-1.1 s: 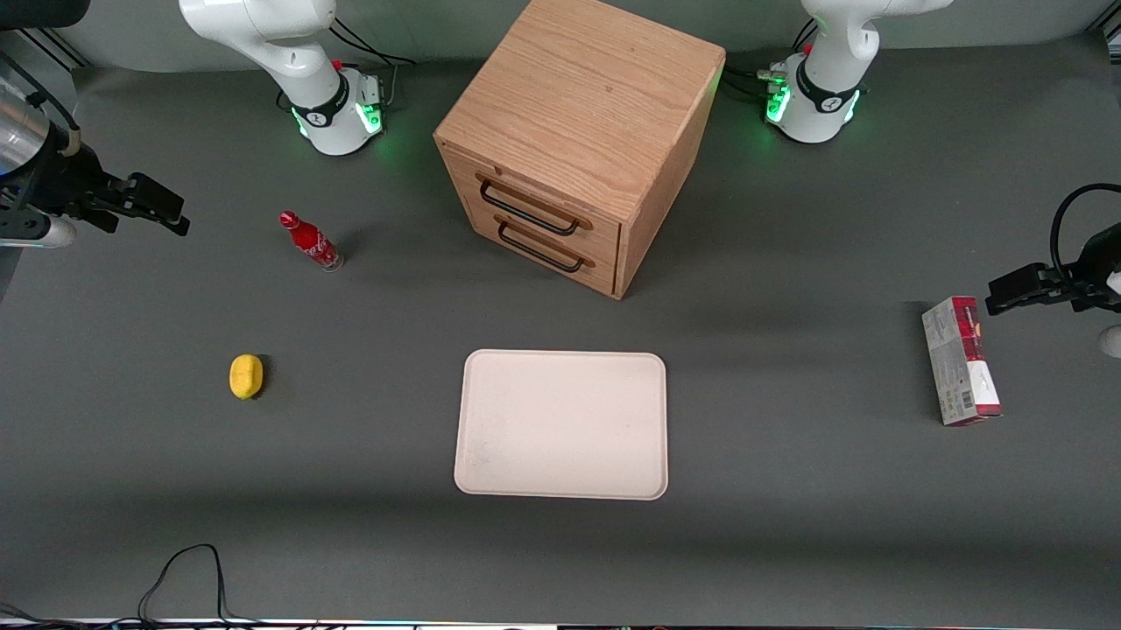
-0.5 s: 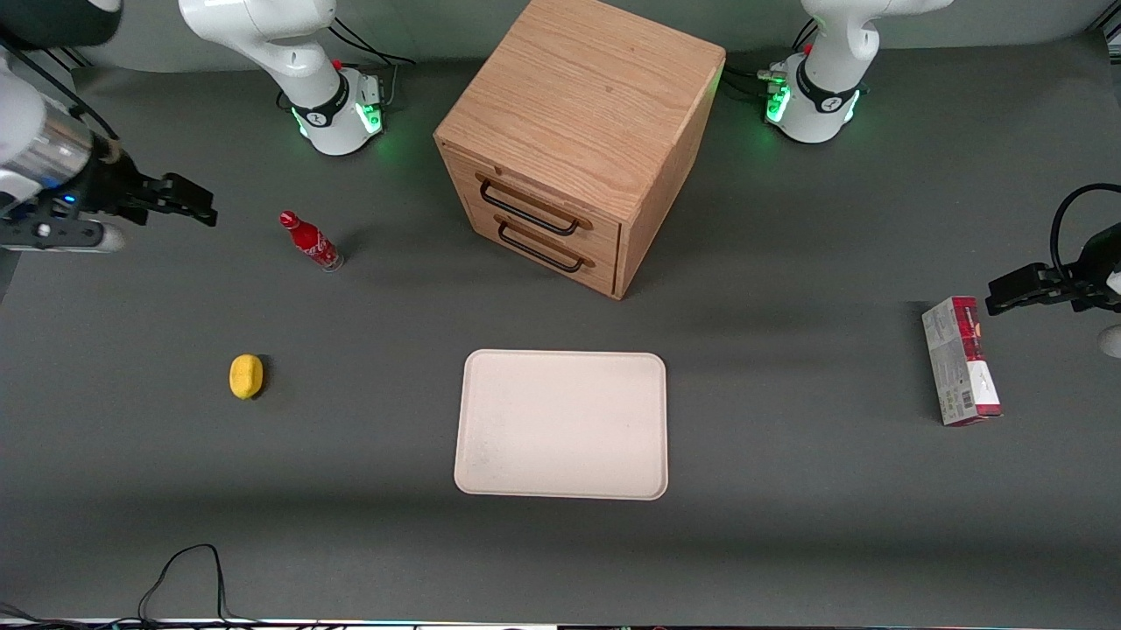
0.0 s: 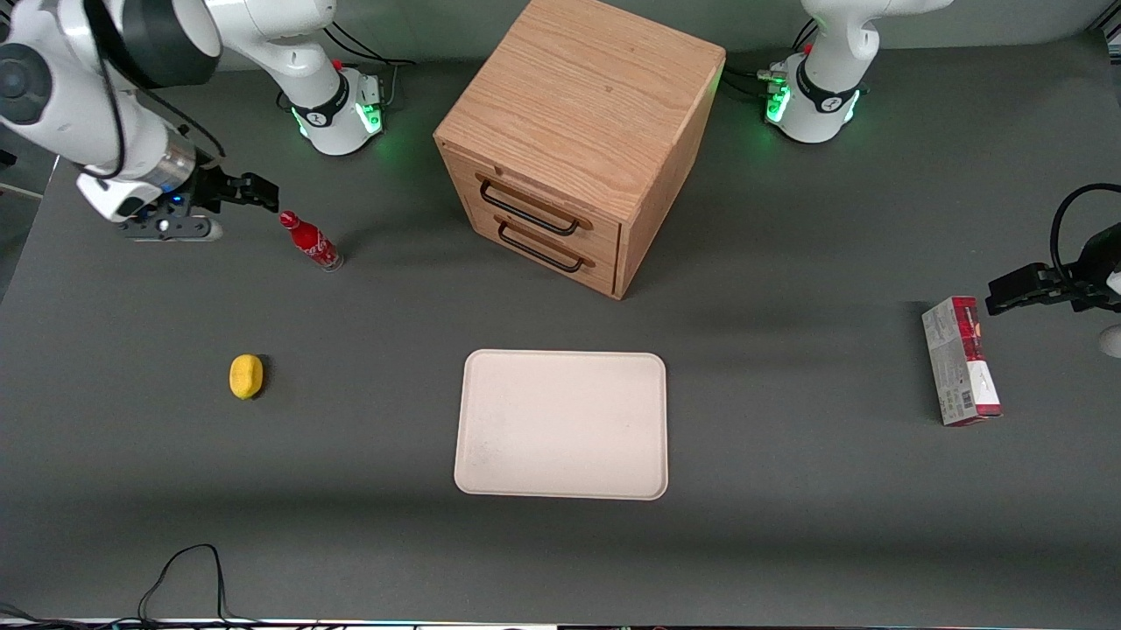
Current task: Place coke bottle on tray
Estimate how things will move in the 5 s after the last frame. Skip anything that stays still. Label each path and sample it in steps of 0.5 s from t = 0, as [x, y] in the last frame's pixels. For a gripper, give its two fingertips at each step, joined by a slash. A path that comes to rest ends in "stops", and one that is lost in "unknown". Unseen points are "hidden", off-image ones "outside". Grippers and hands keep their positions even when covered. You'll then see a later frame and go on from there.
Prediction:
red coke bottle: [312, 241] [312, 241] [312, 241] [311, 242] [300, 247] [276, 261] [249, 282] [315, 318] [391, 373] [466, 429] [476, 445]
gripper: [221, 208]/[274, 208] [264, 223]/[312, 220] [274, 225]/[319, 221] [282, 226]/[307, 224] [280, 230]/[296, 229] [237, 242]/[255, 242] [206, 262]/[227, 262] [269, 300]/[291, 299] [388, 377]/[409, 374] [448, 419]/[467, 416] [452, 436]/[470, 433]

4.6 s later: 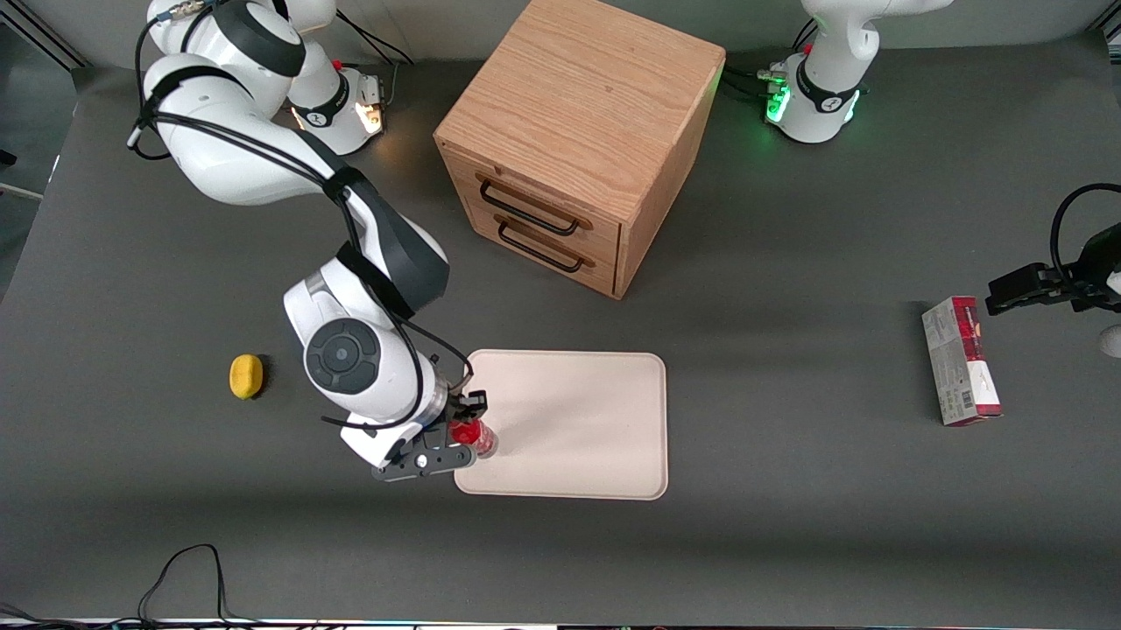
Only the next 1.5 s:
gripper: [449, 422]/[468, 419] [453, 437]/[472, 434] [429, 445]/[484, 437] [292, 398]/[354, 397]

